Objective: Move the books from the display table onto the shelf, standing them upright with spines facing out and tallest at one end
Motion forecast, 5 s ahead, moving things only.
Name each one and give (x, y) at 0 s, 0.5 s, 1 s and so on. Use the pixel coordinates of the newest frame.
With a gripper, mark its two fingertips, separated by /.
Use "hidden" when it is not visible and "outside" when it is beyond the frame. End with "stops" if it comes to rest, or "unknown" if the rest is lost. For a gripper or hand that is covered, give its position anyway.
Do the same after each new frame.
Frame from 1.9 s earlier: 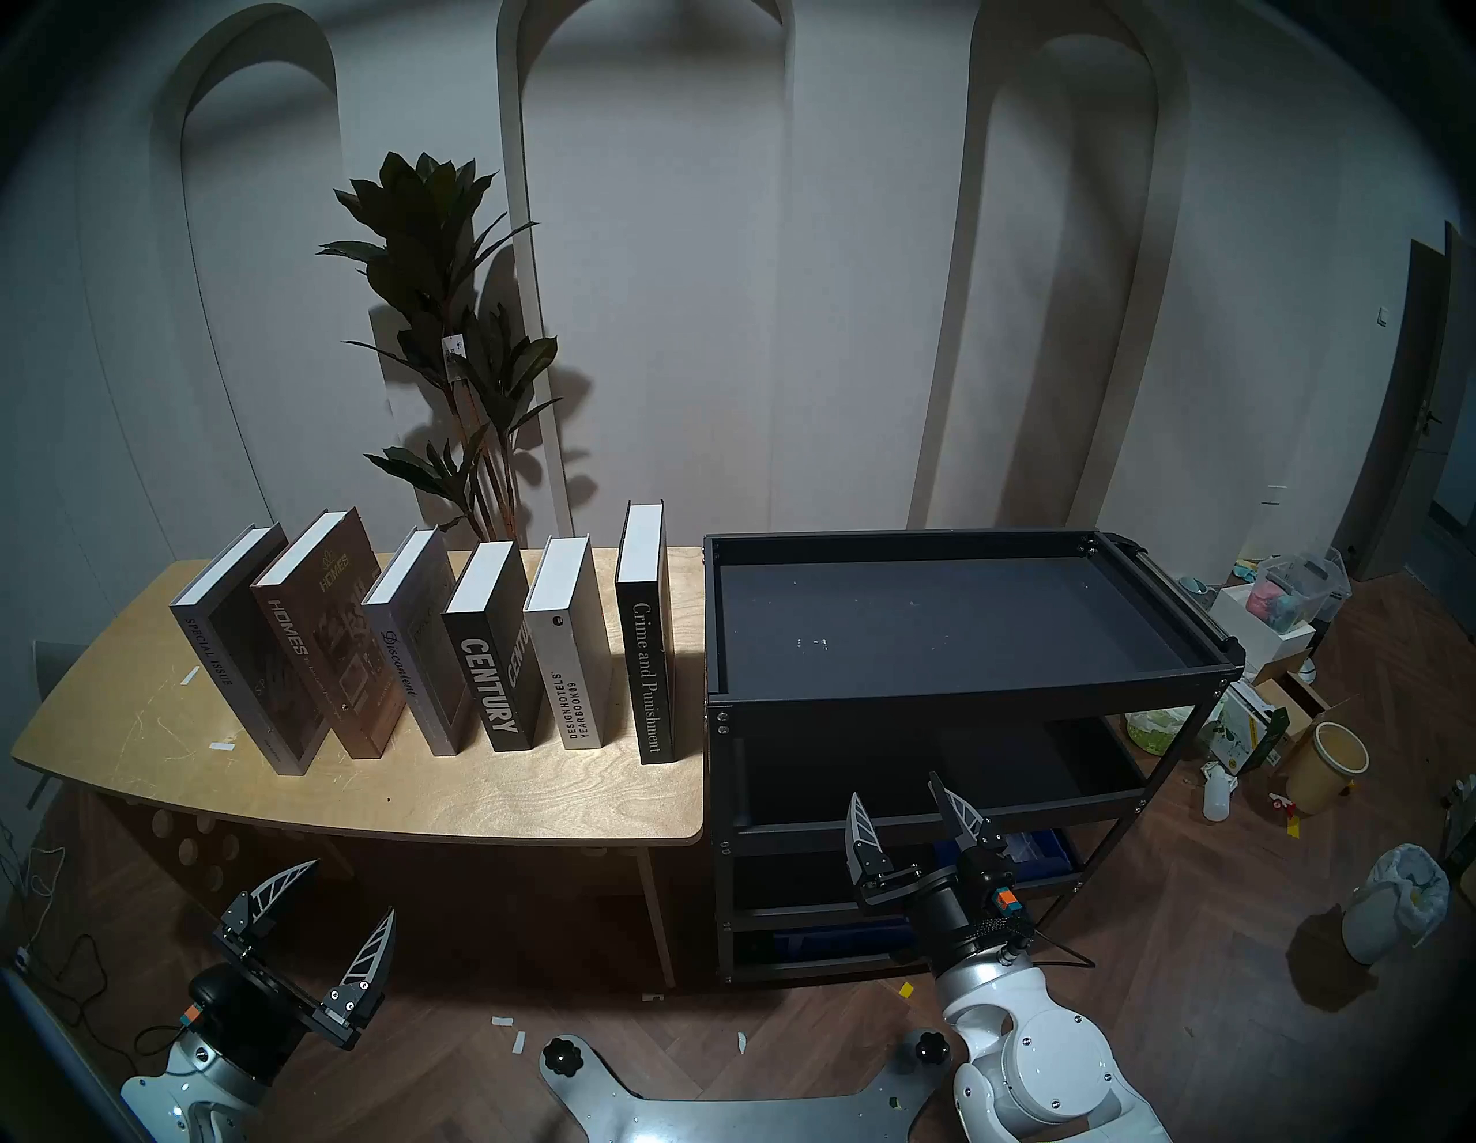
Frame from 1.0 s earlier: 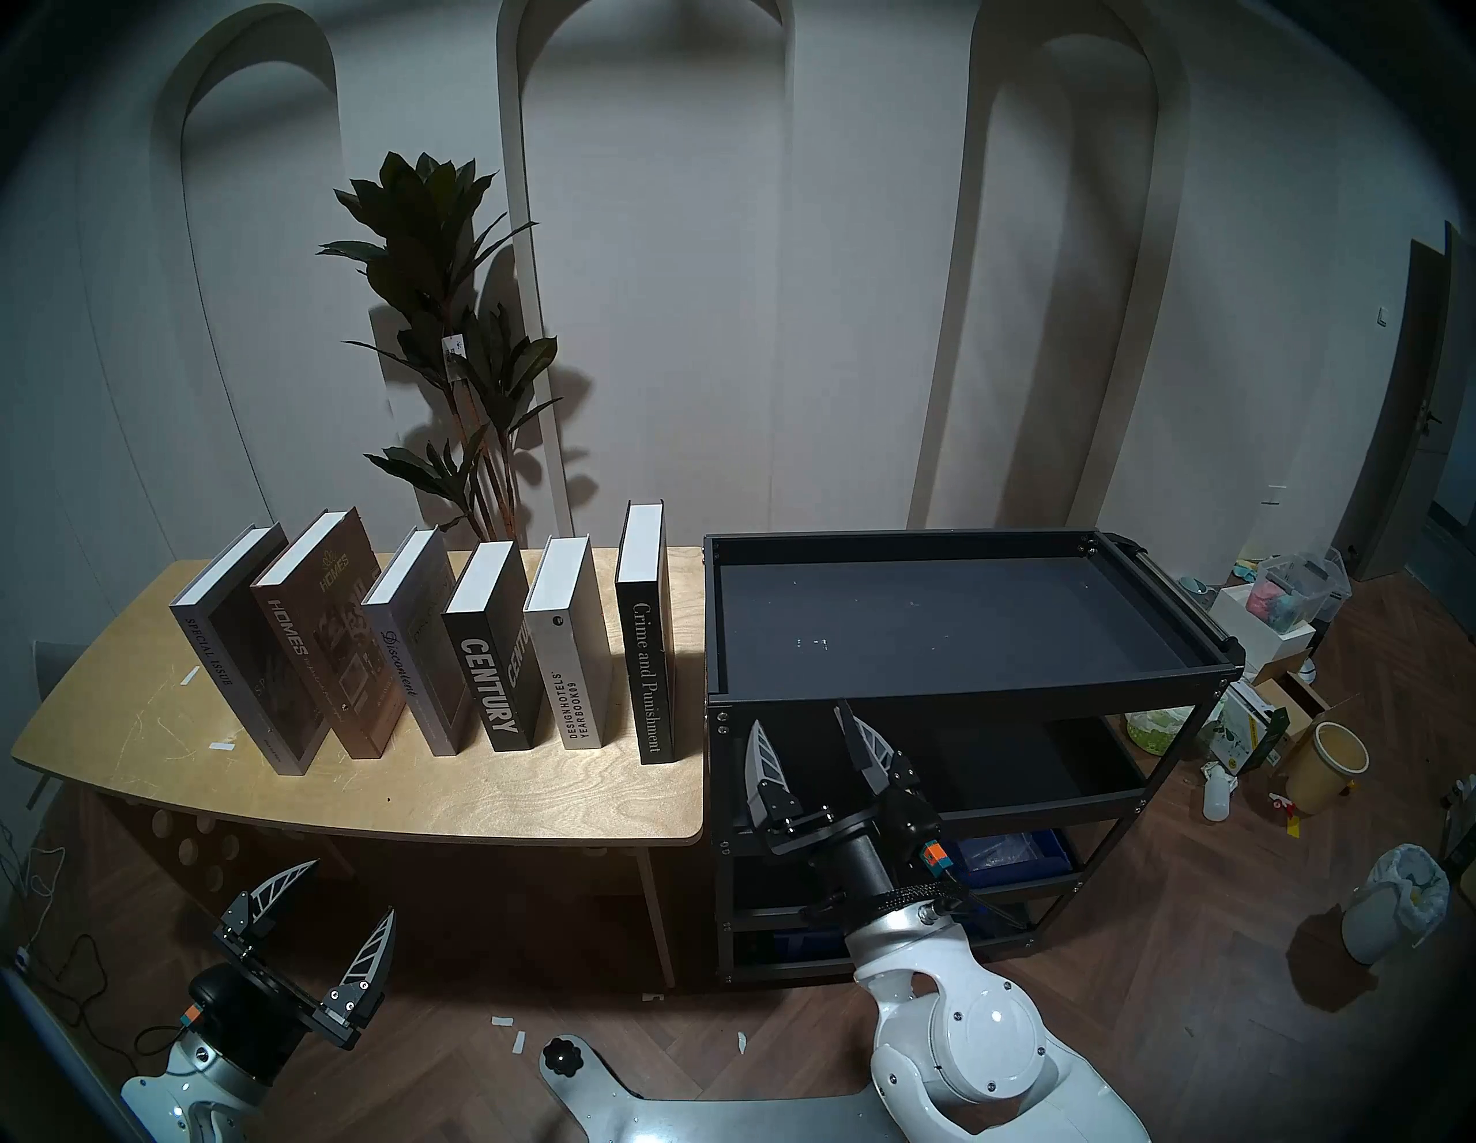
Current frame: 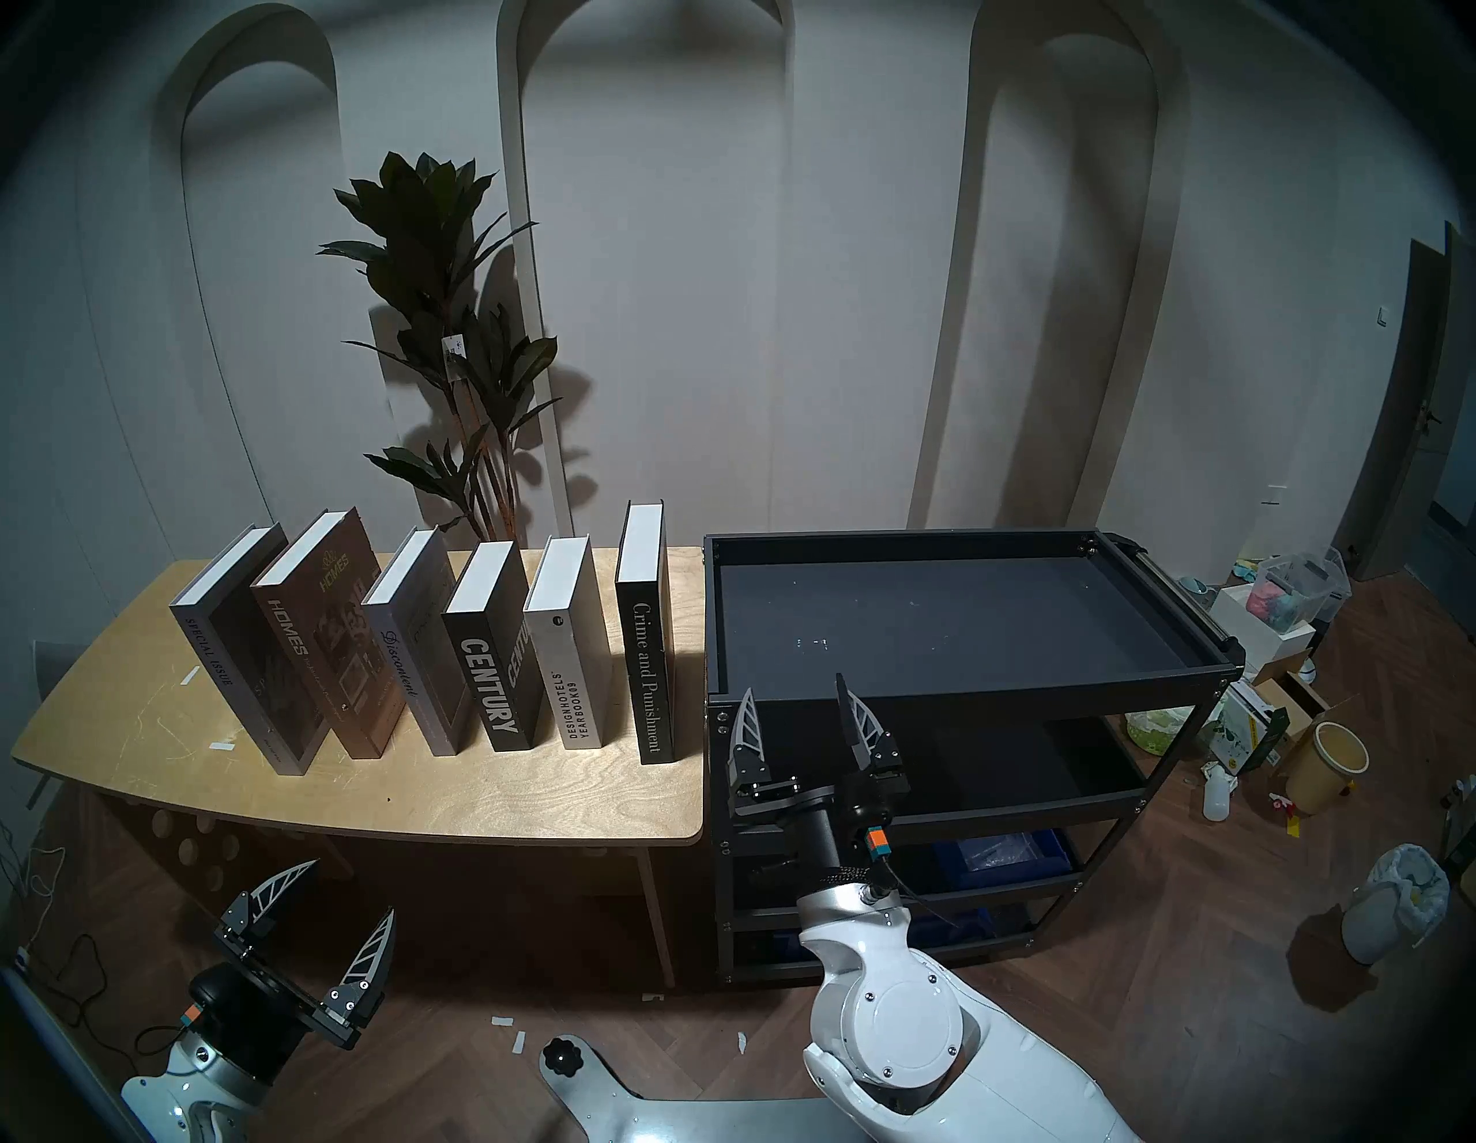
robot's right gripper: (823, 686)/(742, 694) (719, 701)/(633, 733) (660, 713)/(578, 746) (616, 724)/(534, 746) (623, 726)/(542, 736) (586, 717)/(502, 733) (540, 711)/(454, 731) (520, 704)/(434, 723) (528, 689)/(444, 695) (517, 682)/(432, 679) (498, 681)/(411, 677)

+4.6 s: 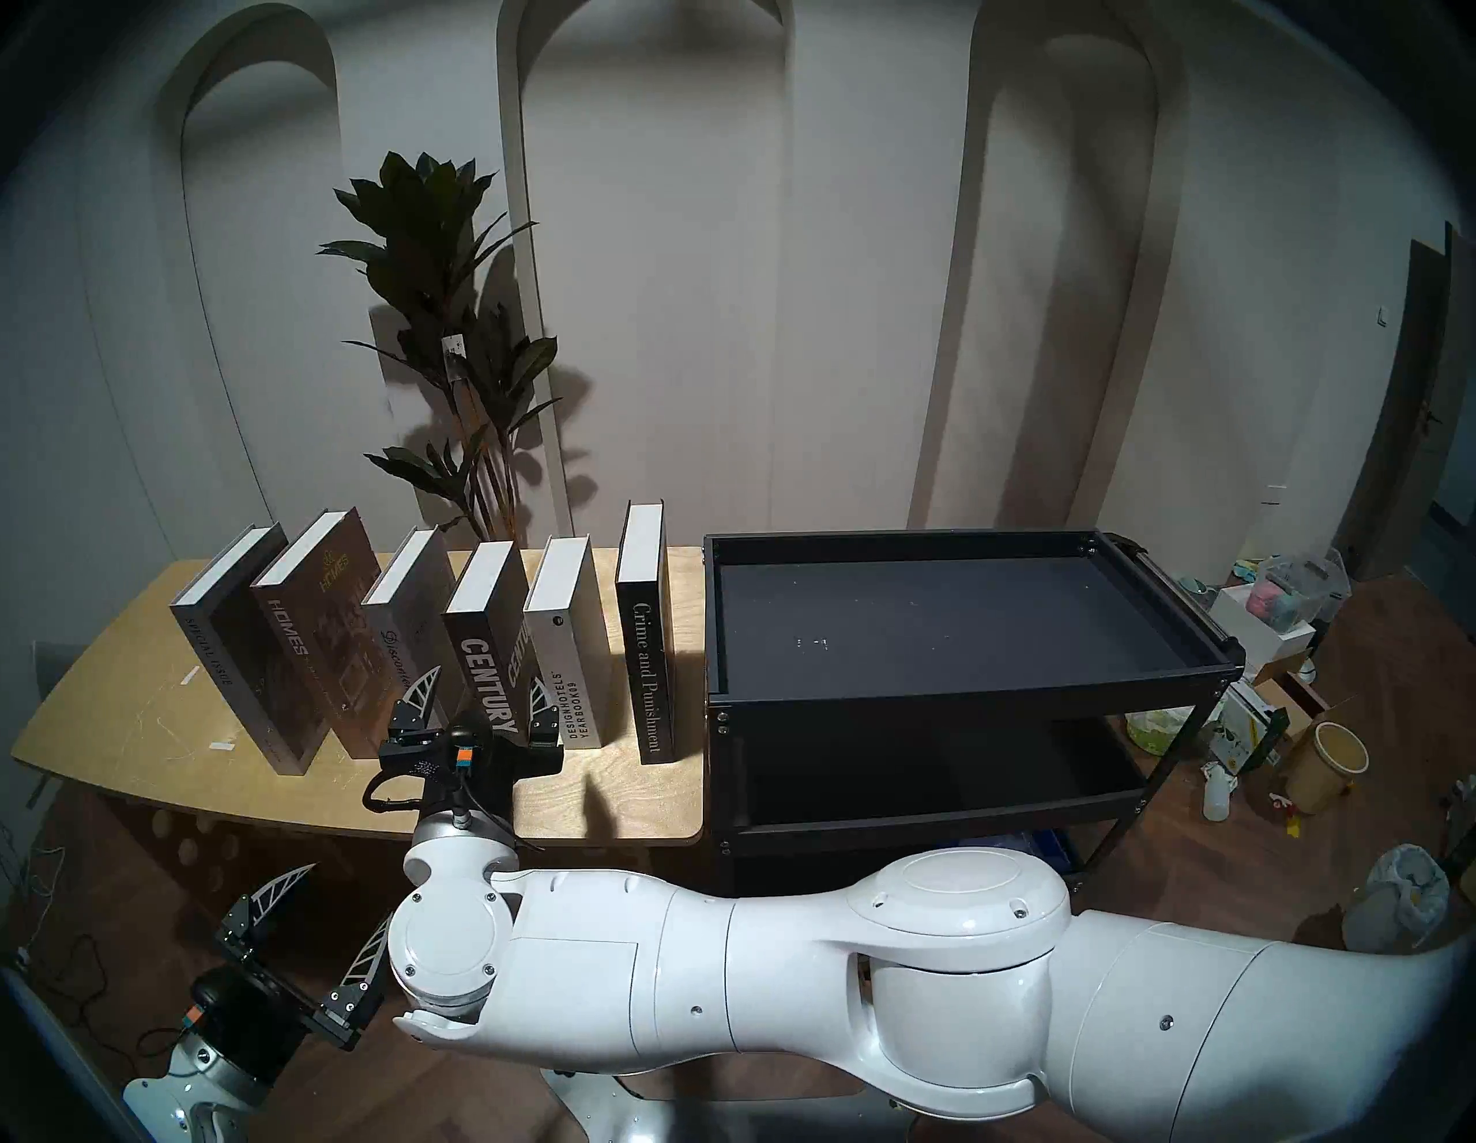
robot's right gripper: (515, 682)/(430, 678) (494, 681)/(408, 678) (510, 681)/(428, 677) (521, 675)/(442, 667) (513, 672)/(433, 662) (518, 659)/(438, 651) (512, 646)/(431, 644) (505, 631)/(424, 636) (492, 626)/(411, 636) (497, 621)/(419, 634) (504, 617)/(427, 632)

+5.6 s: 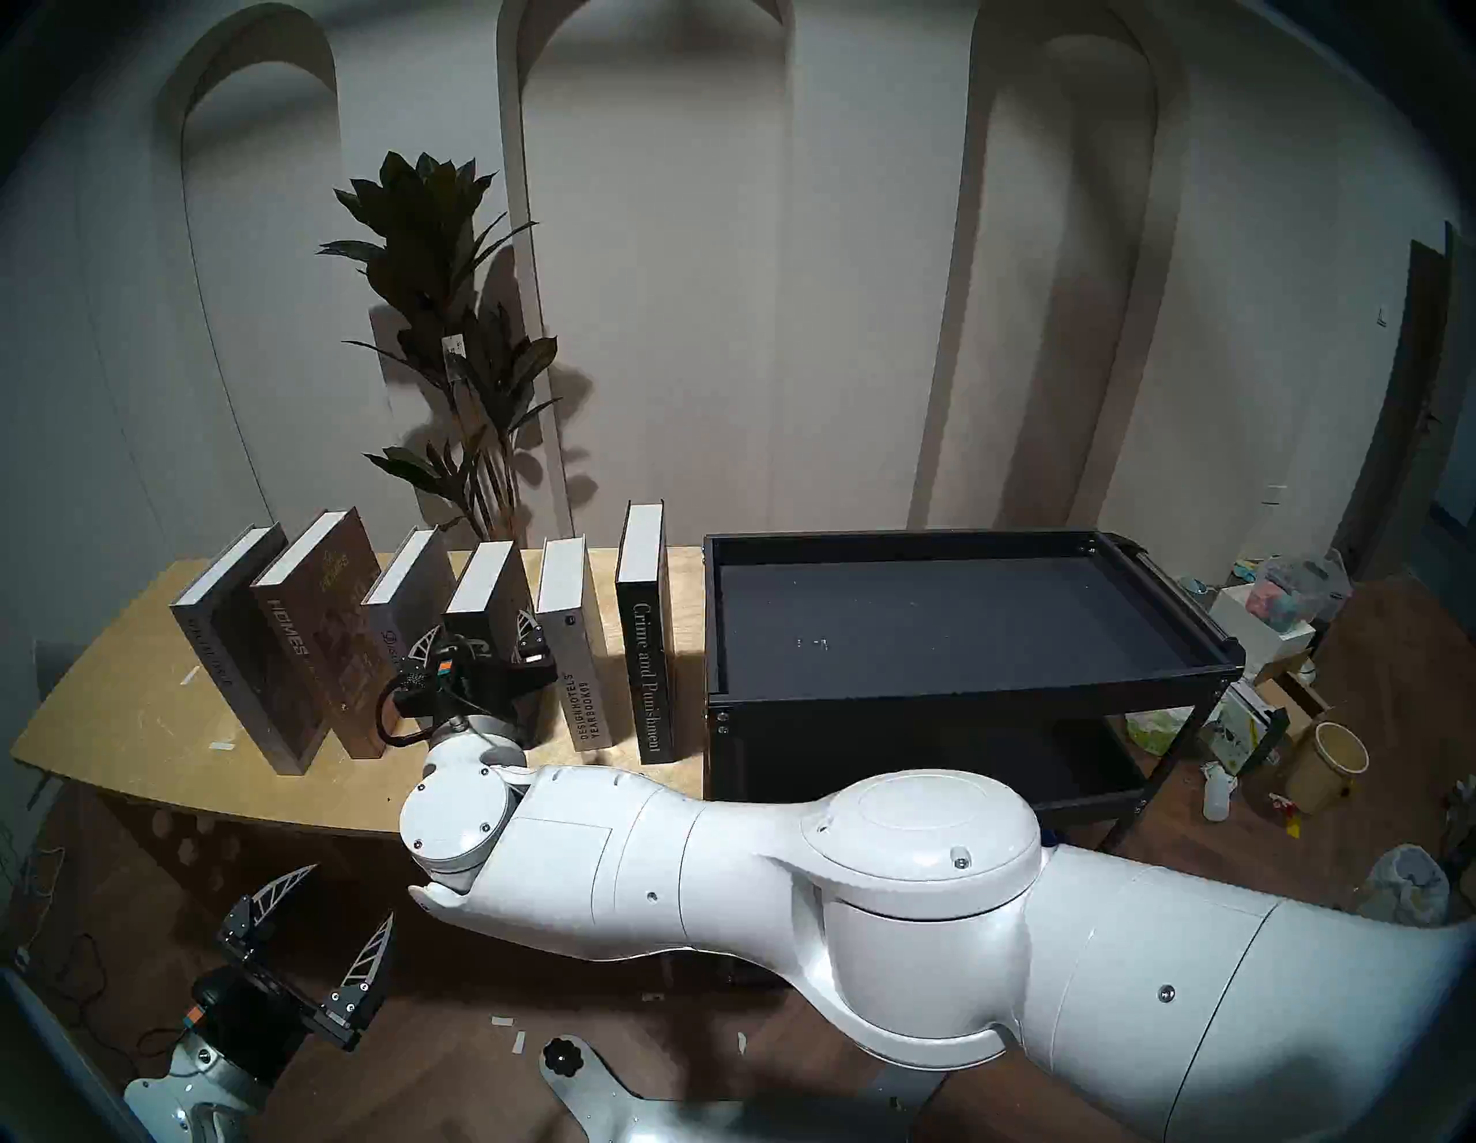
black CENTURY book: (498, 643) (498, 643) (498, 643) (498, 643) (502, 642) (496, 641) (482, 630) (464, 599) (444, 531) (454, 439) (484, 345)
robot's right gripper: (501, 619)/(426, 636) (494, 621)/(419, 640) (493, 618)/(418, 637) (498, 616)/(423, 634) (477, 623)/(452, 628) (470, 624)/(445, 629) (455, 611)/(429, 615) (439, 579)/(412, 583) (417, 503)/(387, 507) (401, 406)/(370, 409) (408, 285)/(374, 285)

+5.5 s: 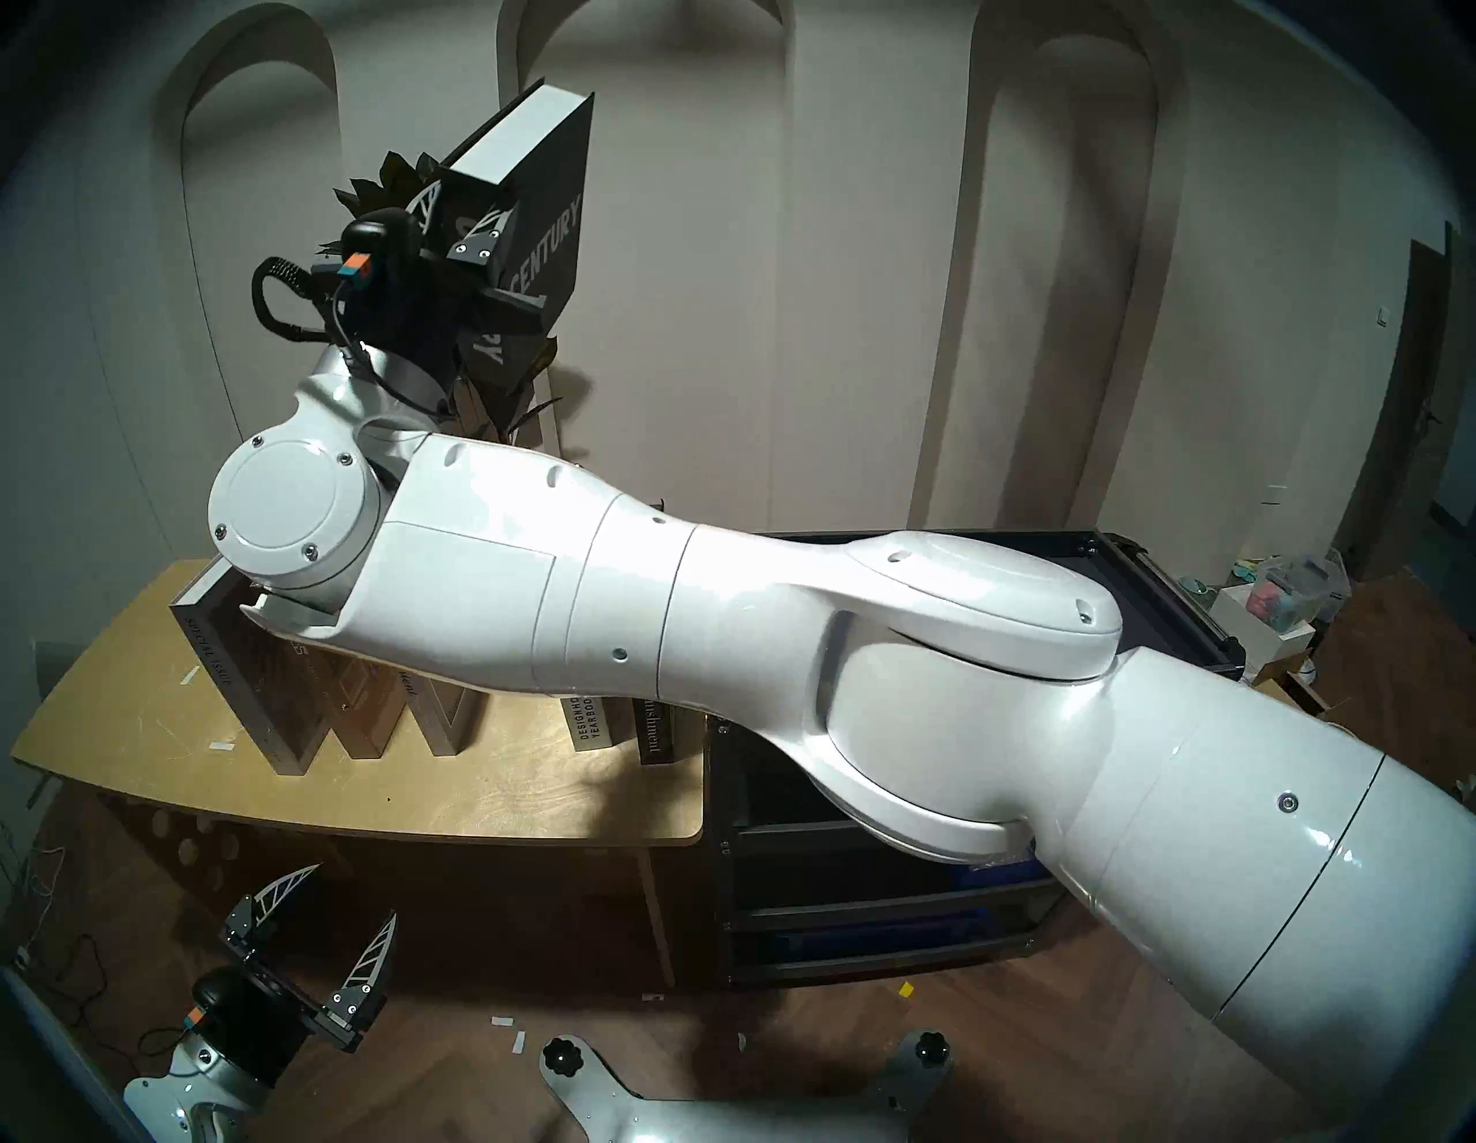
black CENTURY book: (514, 251) (685, 235) (838, 277) (883, 339) (944, 363) (927, 396) (924, 436) (956, 461) (1032, 449) (1052, 463) (1072, 473)
robot's right gripper: (488, 190)/(452, 182) (675, 204)/(645, 194) (831, 242)/(804, 232) (874, 315)/(848, 306) (946, 323)/(921, 314) (929, 344)/(905, 339) (935, 367)/(911, 366) (976, 389)/(951, 389) (1053, 378)/(1029, 378) (1087, 408)/(1063, 406) (1097, 403)/(1074, 404)

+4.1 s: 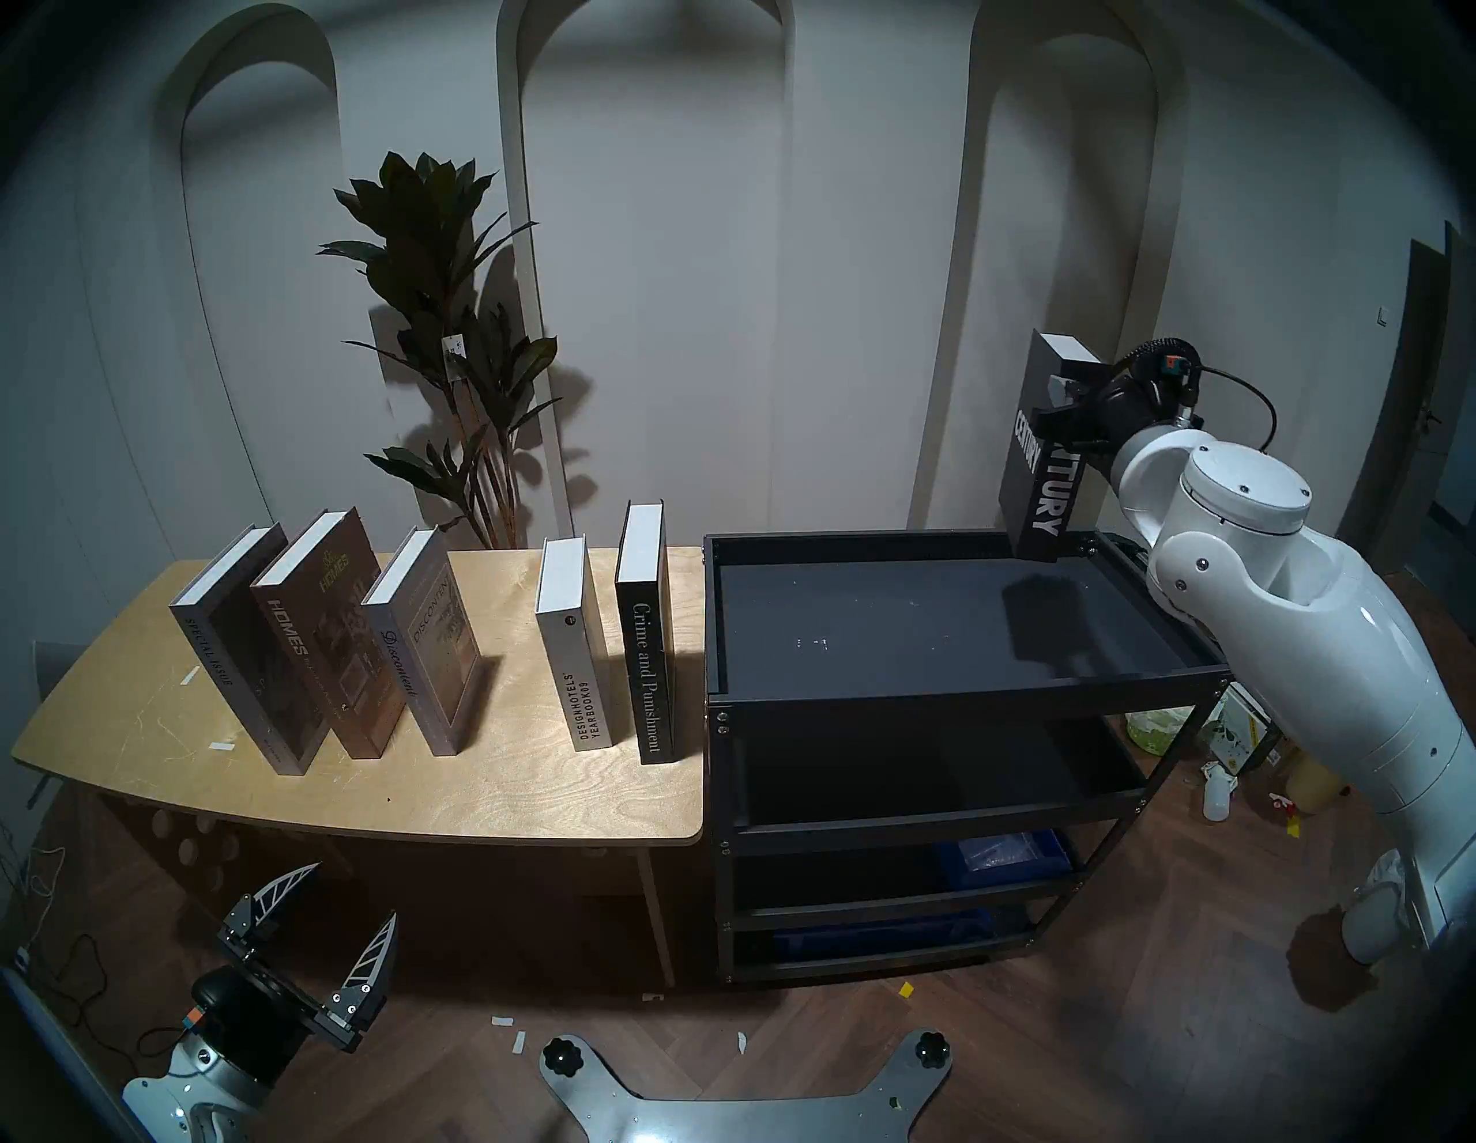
black CENTURY book: (1049, 445) (1053, 468) (1078, 473) (1107, 475) (1130, 475) (1145, 491) (1157, 511) (1167, 534) (1170, 563) (1183, 576) (1183, 577)
robot's right gripper: (1072, 378)/(1047, 377) (1085, 412)/(1061, 410) (1107, 397)/(1085, 398) (1139, 421)/(1119, 421) (1168, 422)/(1149, 423) (1167, 448)/(1149, 449) (1193, 461)/(1176, 462) (1206, 482)/(1190, 483) (1211, 515)/(1196, 516) (1231, 536)/(1217, 538) (1227, 528)/(1213, 530)

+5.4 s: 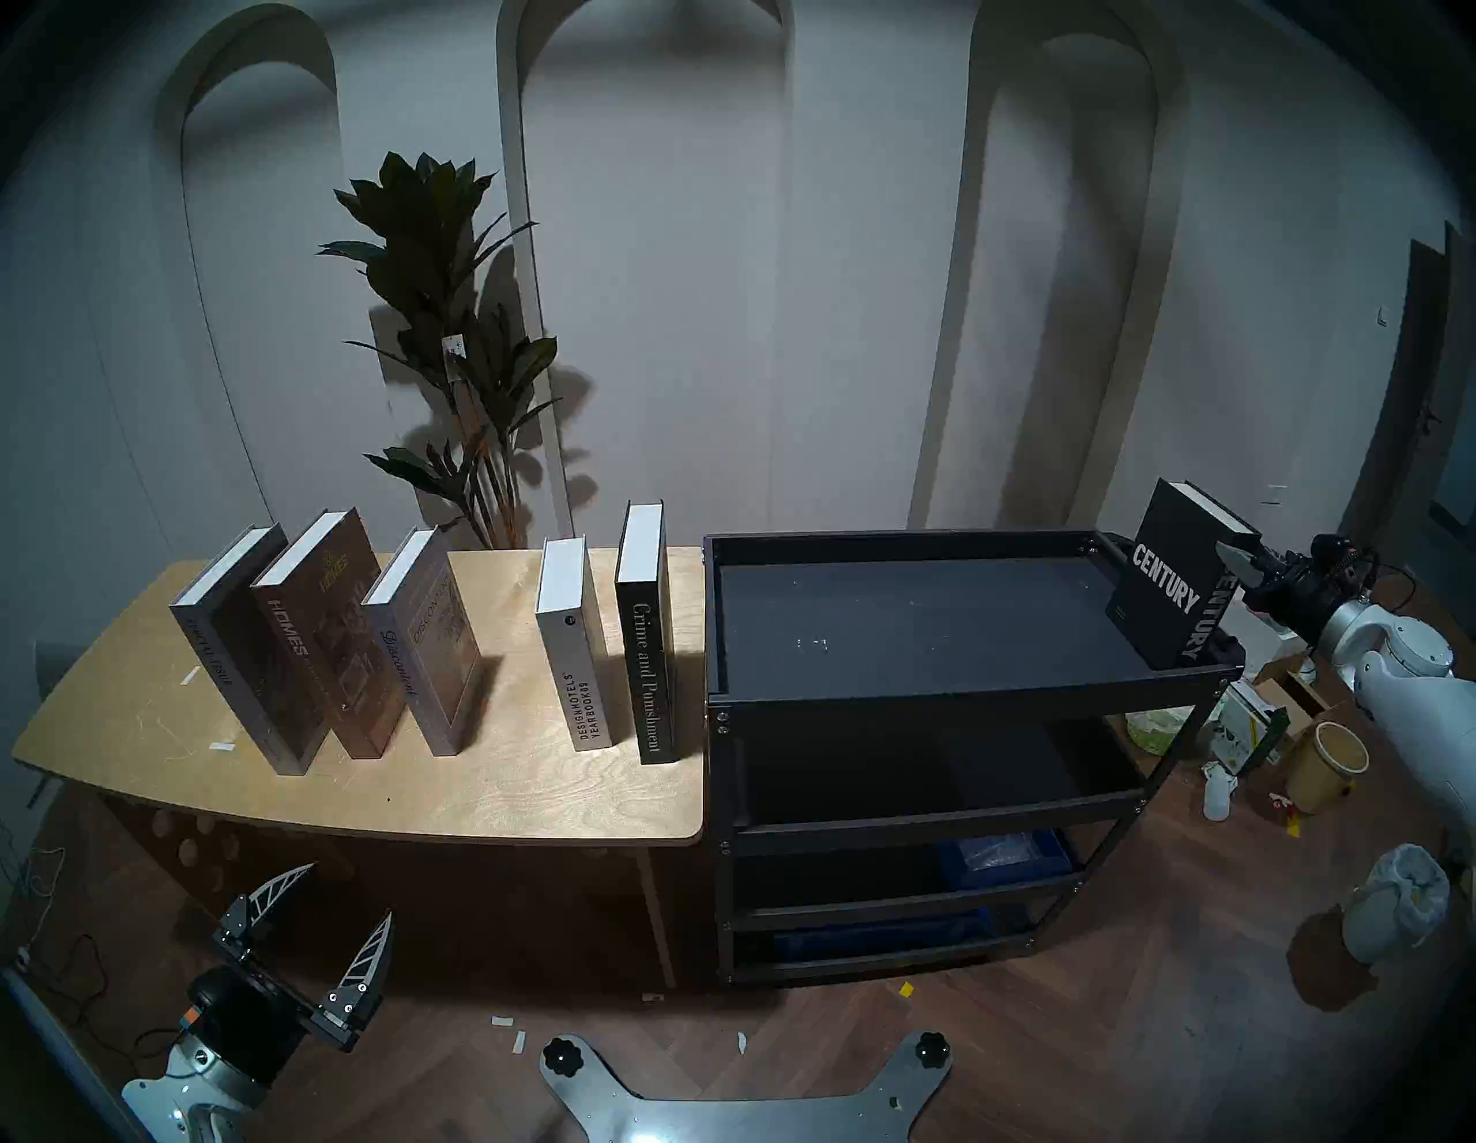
black CENTURY book: (1183, 578) (1169, 565) stops
robot's left gripper: (311, 876)/(382, 922) (311, 876)/(382, 922) (311, 876)/(382, 922) (311, 876)/(382, 922) (311, 876)/(382, 922) (311, 877)/(382, 922) (310, 877)/(382, 922) (303, 879)/(374, 924) (267, 889)/(337, 932) (222, 907)/(290, 947) (206, 909)/(271, 951)
robot's right gripper: (1228, 540)/(1213, 543) (1213, 517)/(1198, 519) (1205, 526)/(1190, 528) (1226, 531)/(1188, 537) (1252, 517)/(1208, 515) (1226, 490)/(1187, 487) (1083, 528)/(1052, 526) (937, 567)/(913, 566) (817, 593)/(794, 597) (726, 642)/(698, 653) (728, 673)/(688, 686)

